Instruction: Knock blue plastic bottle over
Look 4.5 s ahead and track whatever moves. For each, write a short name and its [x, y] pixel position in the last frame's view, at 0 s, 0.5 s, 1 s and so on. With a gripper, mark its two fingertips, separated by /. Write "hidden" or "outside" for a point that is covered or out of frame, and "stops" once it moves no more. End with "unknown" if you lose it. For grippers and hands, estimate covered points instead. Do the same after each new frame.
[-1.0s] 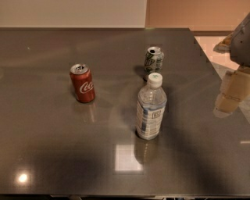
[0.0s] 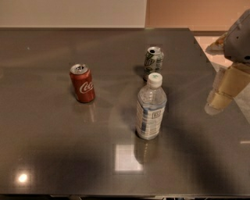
clear plastic bottle with blue and white label: [151, 109] [151, 109] [151, 109] [151, 109] [150, 109] [155, 99] [161, 99] [169, 104] [177, 108] [168, 113]
robot gripper: [207, 51]/[209, 112] [185, 60]/[189, 120] [162, 71]/[170, 135] [150, 82]/[158, 137] [148, 93]/[145, 119] [152, 84]/[149, 107] [157, 84]/[155, 107] [163, 90]/[163, 114] [169, 96]/[170, 121] [165, 105]/[163, 127]

